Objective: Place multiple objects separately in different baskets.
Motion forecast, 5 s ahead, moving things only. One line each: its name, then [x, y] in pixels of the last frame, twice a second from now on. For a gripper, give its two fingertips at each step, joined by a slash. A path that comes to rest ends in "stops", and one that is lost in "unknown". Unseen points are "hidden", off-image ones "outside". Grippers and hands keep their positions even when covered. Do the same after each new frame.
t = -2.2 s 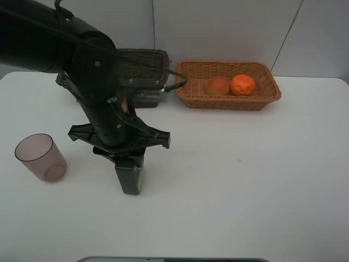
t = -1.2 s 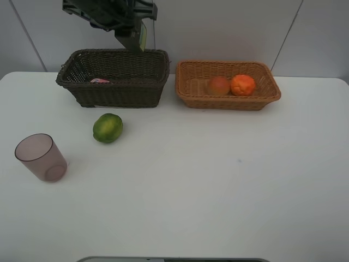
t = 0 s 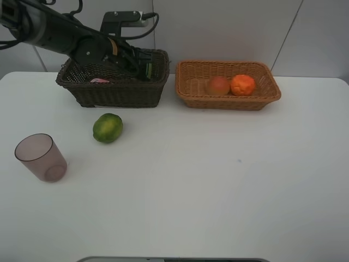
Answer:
translucent pink cup: [41, 158] [41, 158] [41, 158] [41, 158] [41, 158] [41, 158] [41, 158] [41, 158] [42, 158] [44, 158] [51, 157]
black robot gripper: [131, 70]/[146, 67] [129, 73]/[144, 70] [108, 53]/[137, 51] [81, 41]/[117, 42] [47, 70]/[88, 75] [18, 111]/[62, 119] [24, 135]/[63, 144] [29, 158]/[64, 168] [40, 167]/[71, 178] [47, 172]/[75, 184] [49, 169]/[72, 178]

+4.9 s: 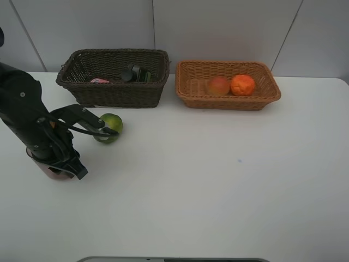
translucent pink cup: [51, 157] [51, 157] [51, 158] [48, 136] [65, 112] [83, 87] [101, 63] [106, 67] [108, 69] stops
black robot gripper: [49, 169]/[72, 177] [50, 169]/[72, 178] [50, 168]/[73, 177] [51, 135]/[75, 143] [67, 113]/[89, 117] [84, 90]/[103, 91] [100, 68]/[118, 65] [105, 75]/[123, 72] [106, 77]/[128, 75] [96, 65]/[123, 65] [85, 69]/[116, 73]

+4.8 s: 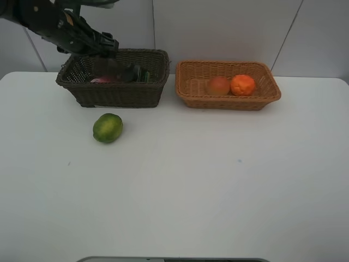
green lime: [108, 128] [108, 128] [108, 128] [108, 128] [108, 128] [108, 128] [108, 128] [108, 128] [107, 126] [122, 111] [147, 91]
black robot gripper: [87, 55]/[115, 57] [83, 85]/[117, 91] [77, 101]/[113, 106] [85, 112]/[118, 119] [91, 120]/[123, 129] [94, 123]/[125, 132] [96, 126]/[124, 135] [97, 127]/[123, 135] [95, 125]/[122, 134] [110, 110]/[138, 117] [134, 89]/[162, 93]

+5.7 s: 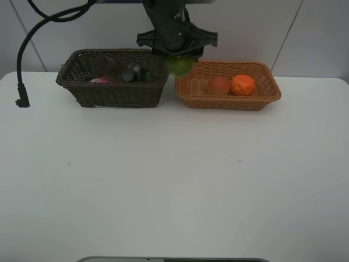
green lime: [180, 62] [190, 72] [197, 81] [195, 84] [196, 85] stops
black robot gripper: [166, 61]/[196, 62] [178, 71]/[204, 71] [187, 79]/[209, 80] [184, 76]/[211, 78] [158, 57]/[188, 61] outside outside outside outside outside outside

